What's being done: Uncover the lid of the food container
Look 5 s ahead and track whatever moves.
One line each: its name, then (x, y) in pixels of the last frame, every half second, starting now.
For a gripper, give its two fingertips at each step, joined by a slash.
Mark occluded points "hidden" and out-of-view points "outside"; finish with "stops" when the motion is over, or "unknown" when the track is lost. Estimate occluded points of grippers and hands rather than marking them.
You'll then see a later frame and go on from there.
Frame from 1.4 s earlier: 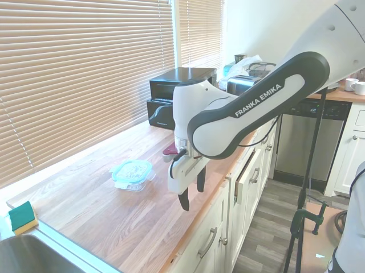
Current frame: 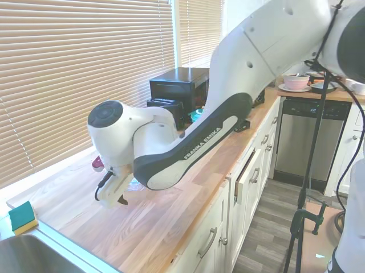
clear container lid with blue rim: (132, 172) hidden hidden (132, 172) (132, 172) (132, 172) (133, 170) hidden hidden (147, 146) (159, 154)
robot gripper: (127, 204)/(140, 184) (123, 200)/(134, 181) (121, 199)/(130, 179) (122, 198)/(128, 177) (122, 193)/(126, 180) (122, 189)/(125, 183) (123, 185)/(124, 182) (121, 173)/(122, 170) (127, 152)/(129, 150) (144, 139)/(147, 135) (169, 145)/(175, 137)

